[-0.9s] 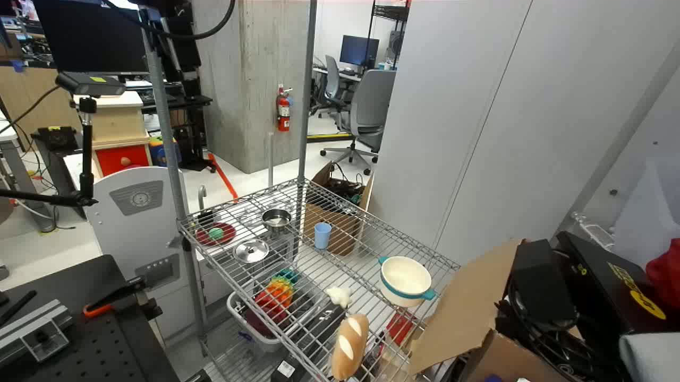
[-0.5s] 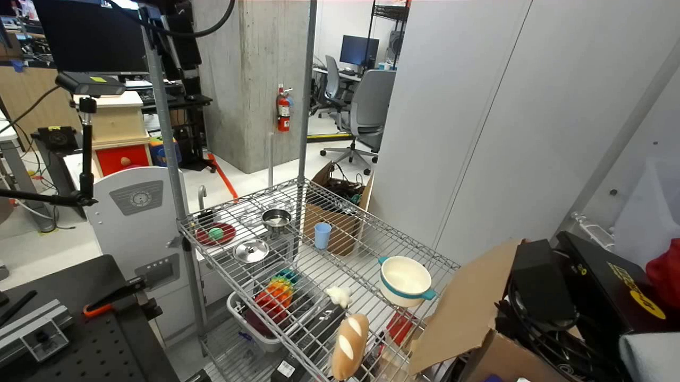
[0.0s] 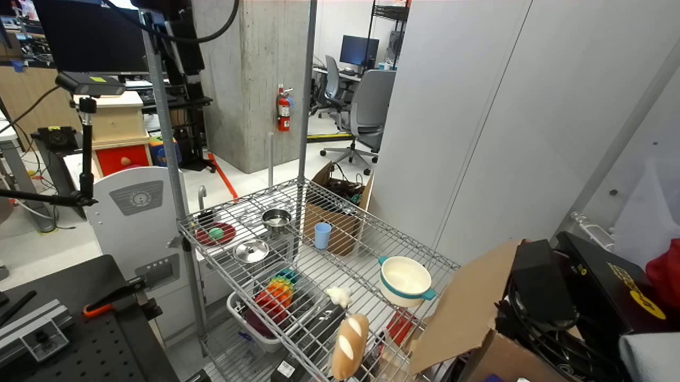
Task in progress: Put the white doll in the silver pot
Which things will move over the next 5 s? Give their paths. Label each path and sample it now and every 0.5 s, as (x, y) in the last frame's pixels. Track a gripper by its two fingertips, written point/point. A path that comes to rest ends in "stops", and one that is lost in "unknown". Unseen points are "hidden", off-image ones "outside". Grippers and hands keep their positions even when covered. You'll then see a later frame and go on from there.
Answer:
white plush doll: (338, 296) (338, 296) (338, 296) (338, 296) (338, 296) (338, 296) (335, 285) (326, 258) (318, 231) (303, 222) (286, 220)
gripper: (198, 99)/(181, 86) (259, 162)/(241, 143) (323, 234)/(304, 208) (330, 261)/(310, 236) (335, 289)/(316, 264) (347, 301)/(328, 276) (353, 299)/(342, 286) (351, 286)/(350, 285) (339, 243)/(338, 242) (295, 201)/(295, 200) (291, 214)/(291, 214)

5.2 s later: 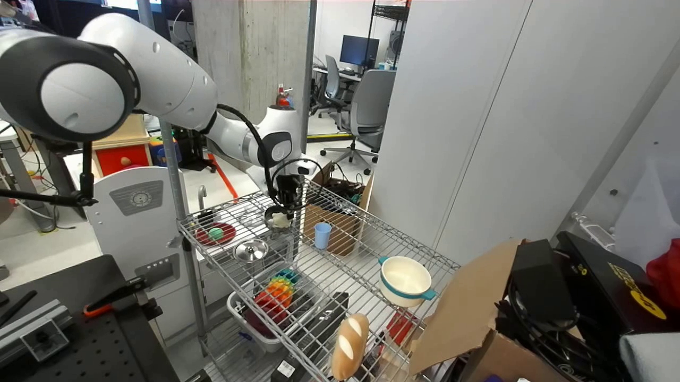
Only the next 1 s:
gripper: (291, 218)/(290, 218) (287, 207)/(285, 205) (287, 201)/(277, 193)

